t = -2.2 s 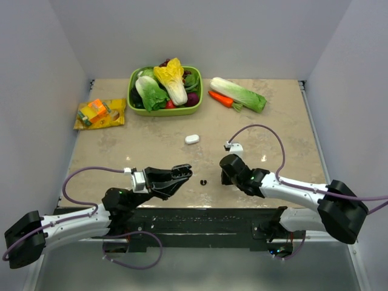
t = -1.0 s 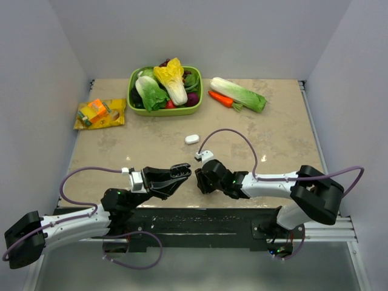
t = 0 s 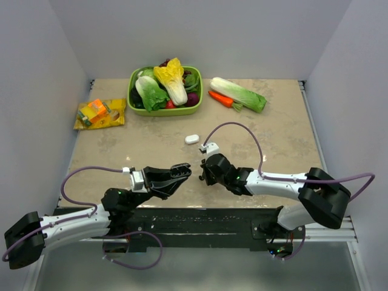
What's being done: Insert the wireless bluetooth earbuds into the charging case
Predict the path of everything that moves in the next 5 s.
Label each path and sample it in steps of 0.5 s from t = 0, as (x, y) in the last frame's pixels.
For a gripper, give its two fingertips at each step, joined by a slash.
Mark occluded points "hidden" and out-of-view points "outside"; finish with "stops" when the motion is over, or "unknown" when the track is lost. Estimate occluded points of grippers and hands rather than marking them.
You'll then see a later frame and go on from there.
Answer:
black earbud: (202, 178) (201, 178) (199, 172) stops
robot's right gripper: (203, 174)/(203, 174) (204, 178)/(204, 178) (202, 172)/(206, 170) (202, 171)/(207, 169) (200, 172)/(206, 170) (201, 167)/(208, 165) (200, 170)/(208, 168) (196, 167)/(203, 165) (195, 167)/(198, 166) stops

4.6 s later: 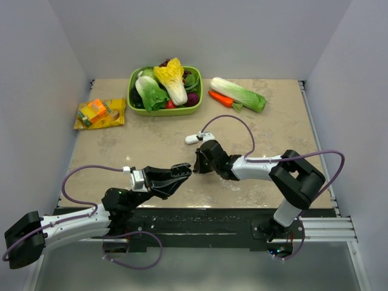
black charging case: (181, 170) (182, 170) (182, 169) (193, 176) (206, 188) (210, 187) (210, 187) (210, 187) (210, 187) (210, 187) (209, 184)
black earbud: (195, 171) (198, 173) (208, 166) (218, 174) (218, 186) hidden hidden hidden hidden hidden hidden
robot's left gripper: (185, 169)/(187, 176) (186, 170)/(188, 176) (184, 167)/(187, 173) (195, 181)/(196, 187) (211, 191)/(209, 197) (214, 190)/(212, 196) stops
robot's right gripper: (195, 166)/(195, 166) (197, 168)/(197, 168) (208, 156)/(208, 156) (218, 167)/(218, 167) (216, 181)/(216, 180) (212, 185)/(212, 185) (210, 181)/(210, 181) (209, 181)/(209, 181) (209, 182)/(209, 182) (207, 183)/(207, 183) (208, 182)/(211, 175)

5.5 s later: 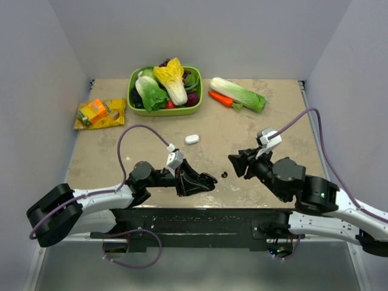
black charging case: (207, 180) (198, 177) (188, 173) (188, 174) (189, 174) (189, 174) (189, 174) (189, 174) (189, 174) (189, 175) (193, 182)
robot's left gripper: (209, 183)/(209, 188) (193, 172)/(195, 177) (191, 175)/(192, 180) stops
robot's right gripper: (228, 155)/(237, 151) (225, 172)/(225, 172) (224, 175)/(224, 175) (229, 177)/(229, 177) (227, 169)/(227, 169) (224, 166)/(226, 166) (224, 162)/(230, 163) (225, 172)/(230, 173) (222, 173)/(228, 173) (220, 171)/(221, 171) (225, 164)/(225, 164)

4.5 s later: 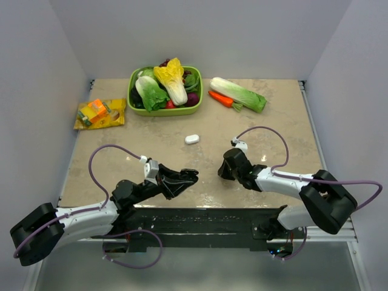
black charging case: (189, 175) (193, 181) (197, 188) (203, 186) (208, 184) (208, 184) (208, 184) stops
robot's left gripper: (192, 176)/(194, 181) (192, 176)/(194, 182) (199, 190)/(199, 196) (207, 186)/(206, 193) (212, 185)/(211, 191) (210, 186)/(209, 193) (210, 186)/(208, 193) (211, 185)/(210, 192) (212, 183)/(210, 190) stops
robot's right gripper: (220, 171)/(221, 171) (225, 167)/(225, 166) (218, 171)/(218, 171) (215, 184)/(215, 184) (215, 188)/(215, 187) (213, 189)/(213, 189) (214, 187)/(214, 187) (213, 186)/(213, 186) (213, 188)/(214, 182) (222, 171)/(226, 164) (216, 160)/(216, 159)

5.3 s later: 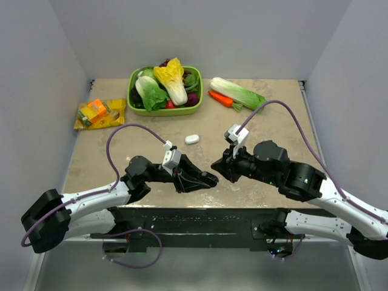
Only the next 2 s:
black charging case: (209, 179) (208, 178) (211, 162) (212, 152) (206, 152)
robot's left gripper: (211, 179)/(210, 186) (211, 175)/(211, 182) (211, 161)/(214, 163) (211, 153)/(216, 153) (190, 154)/(207, 154)
robot's right gripper: (211, 165)/(212, 164) (209, 169)/(210, 168) (223, 158)/(230, 155) (220, 163)/(227, 161) (221, 162)/(229, 160)

